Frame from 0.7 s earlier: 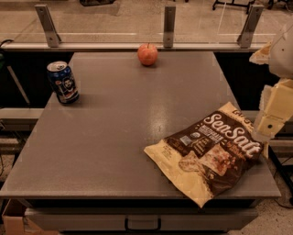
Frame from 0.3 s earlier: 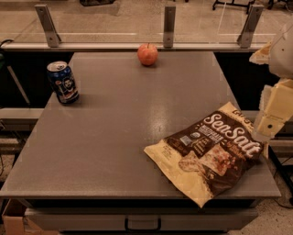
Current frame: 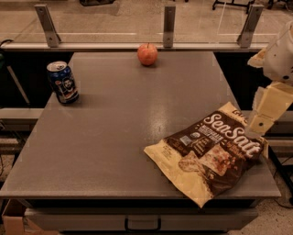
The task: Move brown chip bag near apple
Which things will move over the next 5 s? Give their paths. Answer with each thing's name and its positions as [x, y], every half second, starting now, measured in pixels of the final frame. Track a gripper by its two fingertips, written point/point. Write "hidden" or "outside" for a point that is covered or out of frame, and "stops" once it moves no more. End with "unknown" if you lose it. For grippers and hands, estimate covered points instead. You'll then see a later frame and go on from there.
brown chip bag: [209, 153] [209, 153] [209, 153] [209, 153] [209, 153] [209, 153] [212, 146] [217, 132] [223, 113] [222, 109] [216, 89]
robot gripper: [251, 136]/[255, 111] [236, 136]/[242, 116] [229, 139]/[236, 119] [226, 142]/[233, 122] [223, 145]/[230, 126] [220, 143]/[226, 131] [220, 135]/[225, 127] [224, 120]/[227, 114] [231, 96]/[234, 91] [231, 92]/[234, 87] [226, 75]/[228, 70]

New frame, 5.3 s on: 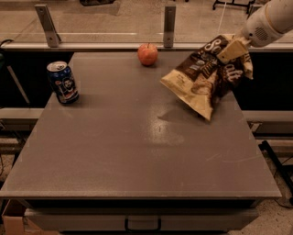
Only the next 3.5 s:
brown chip bag: [210, 74] [198, 69] [186, 63] [178, 59] [178, 63] [179, 67] stops
robot gripper: [220, 61]/[223, 56] [208, 56]/[211, 52] [197, 51]/[199, 47] [188, 47]/[190, 44] [183, 51]/[188, 47] [187, 54]/[194, 48] [210, 49]/[216, 43] [234, 45]/[238, 38]

